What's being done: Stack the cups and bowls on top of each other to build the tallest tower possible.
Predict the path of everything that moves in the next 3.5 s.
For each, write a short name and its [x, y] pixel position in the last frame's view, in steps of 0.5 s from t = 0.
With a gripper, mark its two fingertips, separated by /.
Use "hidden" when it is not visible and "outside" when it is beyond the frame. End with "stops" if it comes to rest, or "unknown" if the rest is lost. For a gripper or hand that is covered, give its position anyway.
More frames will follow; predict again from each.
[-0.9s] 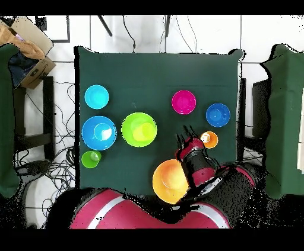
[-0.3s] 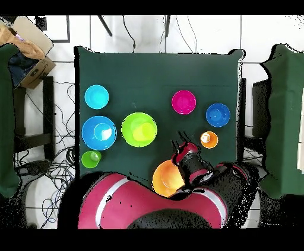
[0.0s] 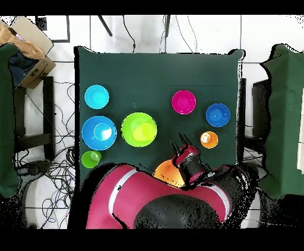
gripper: [172, 143]/[178, 137] [169, 145]/[175, 140] [166, 147]/[172, 142] [162, 147]/[167, 141] [149, 147]/[152, 140] [150, 150]/[153, 143] [155, 154]/[156, 146] [164, 155]/[161, 149]

